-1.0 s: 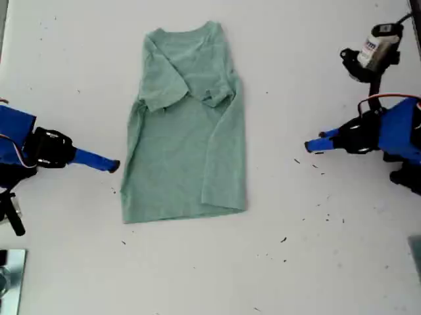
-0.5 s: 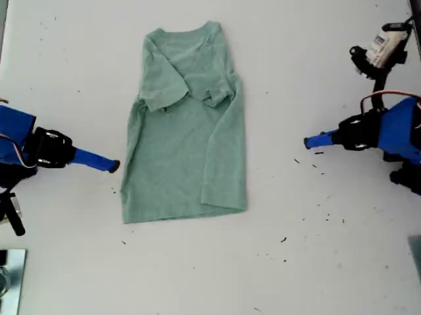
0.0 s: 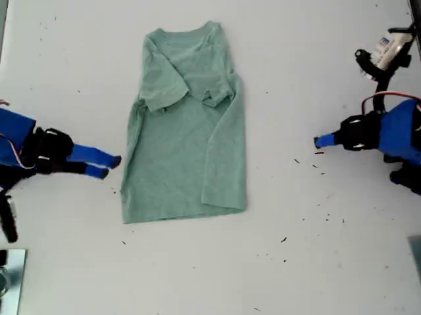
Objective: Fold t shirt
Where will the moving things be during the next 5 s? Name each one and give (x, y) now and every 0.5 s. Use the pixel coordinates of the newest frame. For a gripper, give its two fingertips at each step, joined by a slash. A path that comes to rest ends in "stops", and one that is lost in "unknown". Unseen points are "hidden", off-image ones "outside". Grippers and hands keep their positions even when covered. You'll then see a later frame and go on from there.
robot's left gripper: (109, 174)/(119, 168) (99, 165)/(99, 165) (92, 187)/(94, 187) (104, 192)/(127, 194) (117, 194)/(136, 194) (128, 204)/(128, 204) (111, 184)/(111, 184) (155, 184)/(155, 184) (197, 177)/(216, 180) (133, 167)/(153, 166) (100, 182)/(100, 182)
robot's right gripper: (322, 142)/(319, 142) (317, 143)/(316, 143) (317, 143)/(315, 143) (316, 145)/(314, 145) (316, 149)/(314, 149) (317, 151)/(315, 151) (317, 151)/(316, 152) (317, 151)/(316, 151) (320, 155)/(318, 155) (321, 156)/(319, 156) (323, 156)/(321, 156)

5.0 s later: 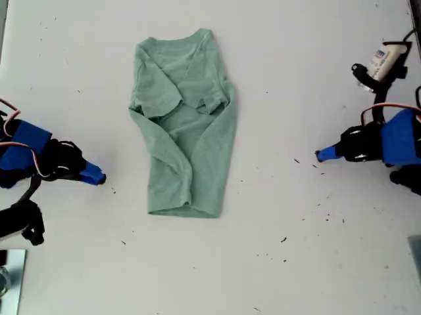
green t-shirt: (184, 122) (184, 122) (184, 122) (184, 122) (185, 123) (180, 157) (174, 163) (168, 141) (165, 119) stops
robot's left gripper: (100, 182)/(100, 182) (94, 184)/(94, 184) (124, 195)/(151, 201) (137, 188)/(165, 193) (149, 193)/(165, 197) (166, 236)/(167, 236) (166, 252)/(166, 252) (144, 151)/(144, 151) (106, 98)/(110, 81) (108, 125)/(113, 113) (104, 182)/(109, 185)
robot's right gripper: (323, 156)/(321, 156) (319, 156)/(317, 156) (251, 174)/(223, 184) (232, 187)/(207, 197) (227, 193)/(217, 197) (237, 210)/(235, 212) (218, 195)/(216, 197) (182, 97)/(180, 98) (195, 41)/(180, 41) (291, 84)/(283, 84) (323, 133)/(319, 133)

